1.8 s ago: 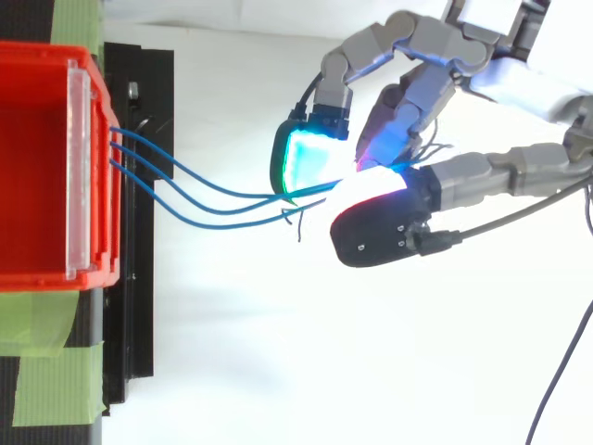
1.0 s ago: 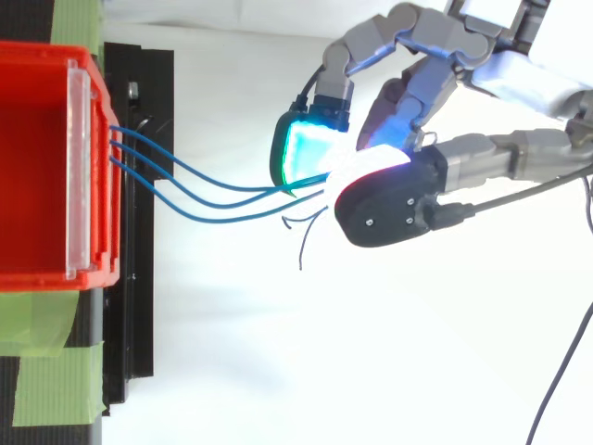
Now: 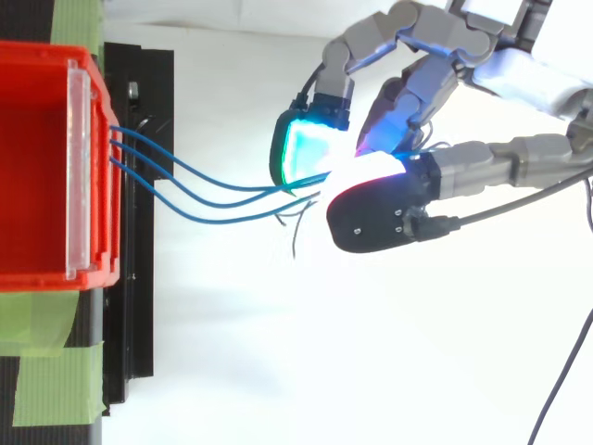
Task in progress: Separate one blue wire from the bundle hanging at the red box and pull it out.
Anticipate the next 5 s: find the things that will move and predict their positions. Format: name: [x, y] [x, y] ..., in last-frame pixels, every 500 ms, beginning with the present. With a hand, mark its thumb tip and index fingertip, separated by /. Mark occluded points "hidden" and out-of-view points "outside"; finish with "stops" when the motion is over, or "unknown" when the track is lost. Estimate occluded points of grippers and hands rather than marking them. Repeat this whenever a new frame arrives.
robot hand: [325, 198]/[302, 187] [334, 210]/[306, 188] [329, 196]/[305, 188] [329, 193]/[306, 188] [330, 192]/[307, 188] [327, 182]/[308, 188] [326, 187]/[309, 189] [327, 192]/[309, 189] stops

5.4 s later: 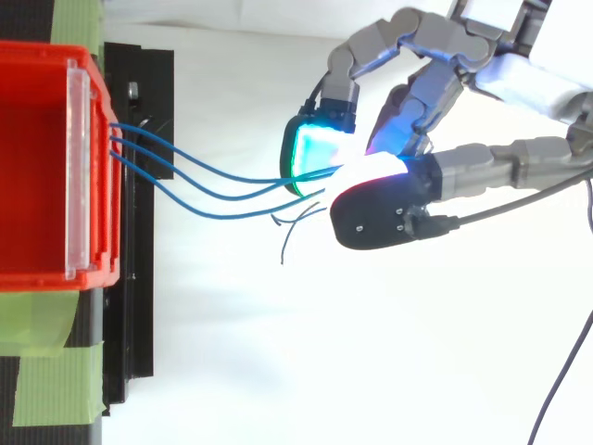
robot hand: [328, 197]/[310, 190] [332, 197]/[310, 190] [329, 189]/[310, 190] [329, 194]/[310, 190] [332, 204]/[310, 190] [334, 203]/[310, 190] [329, 187]/[310, 190] [327, 188]/[308, 190] [327, 185]/[305, 189] [327, 182]/[303, 188] [328, 180]/[304, 187]

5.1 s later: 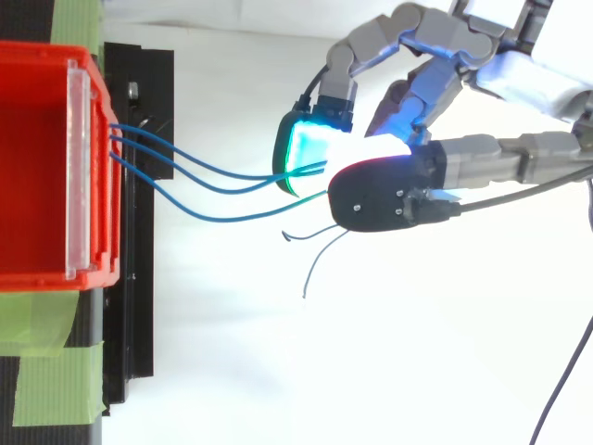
blue wire: [271, 212] [270, 211] [269, 210] [269, 209] [265, 220] [259, 218] [221, 232] [193, 238] stops
blue wire: [287, 175] [285, 174] [284, 173] [282, 172] [280, 169] [280, 167] [282, 165] [284, 164] [284, 164] [288, 164] [294, 165]
robot hand: [328, 180]/[304, 187] [331, 181]/[306, 186] [334, 182]/[308, 184] [336, 183]/[310, 183] [341, 210]/[309, 183] [344, 200]/[310, 184] [343, 193]/[311, 183] [342, 192]/[311, 183] [340, 187]/[311, 183] [339, 175]/[312, 183] [339, 178]/[312, 183]

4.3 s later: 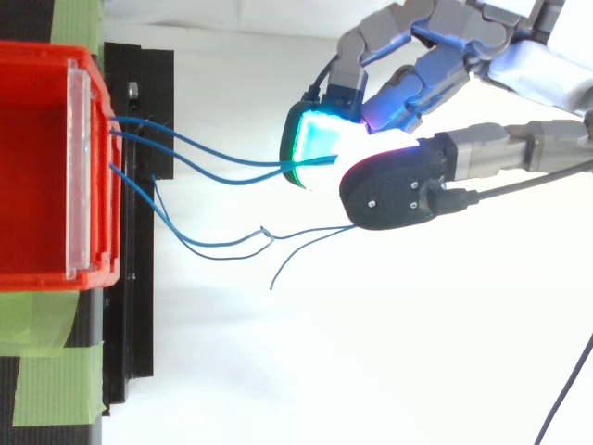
blue wire: [289, 169] [294, 168] [299, 167] stops
blue wire: [285, 164] [291, 165] [297, 165] stops
robot hand: [338, 174]/[311, 183] [339, 177]/[312, 183] [340, 180]/[313, 183] [340, 181]/[313, 183] [341, 184]/[313, 183] [343, 198]/[313, 183] [346, 213]/[313, 183] [347, 197]/[313, 183] [344, 184]/[313, 183] [344, 183]/[314, 181] [348, 187]/[315, 179]

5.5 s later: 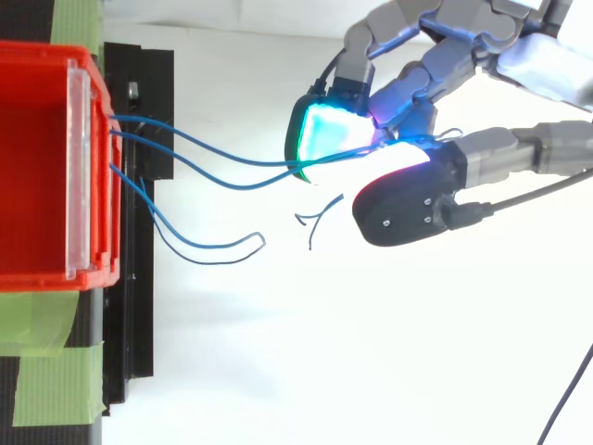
blue wire: [296, 163] [298, 164] [298, 165] [295, 167] [284, 166] [288, 166] [288, 161] stops
robot hand: [351, 191]/[316, 177] [348, 181]/[316, 177] [344, 172]/[316, 177] [343, 177]/[316, 177] [344, 185]/[314, 176] [347, 199]/[314, 176] [353, 188]/[315, 176] [351, 169]/[316, 176] [347, 167]/[316, 176] [347, 170]/[316, 176] [348, 174]/[316, 176]

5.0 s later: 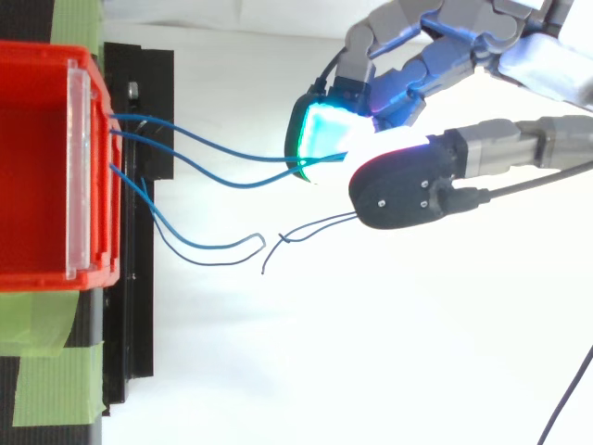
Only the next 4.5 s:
blue wire: [293, 171] [293, 171] [293, 171] [293, 171] [291, 172] [288, 184] [289, 183] [289, 179] [289, 173] [289, 172]
robot hand: [348, 174]/[316, 176] [349, 184]/[316, 176] [349, 181]/[316, 176] [347, 179]/[316, 176] [348, 188]/[317, 176] [351, 203]/[318, 178] [351, 202]/[319, 178] [352, 192]/[319, 178] [352, 180]/[319, 178] [349, 177]/[319, 177]

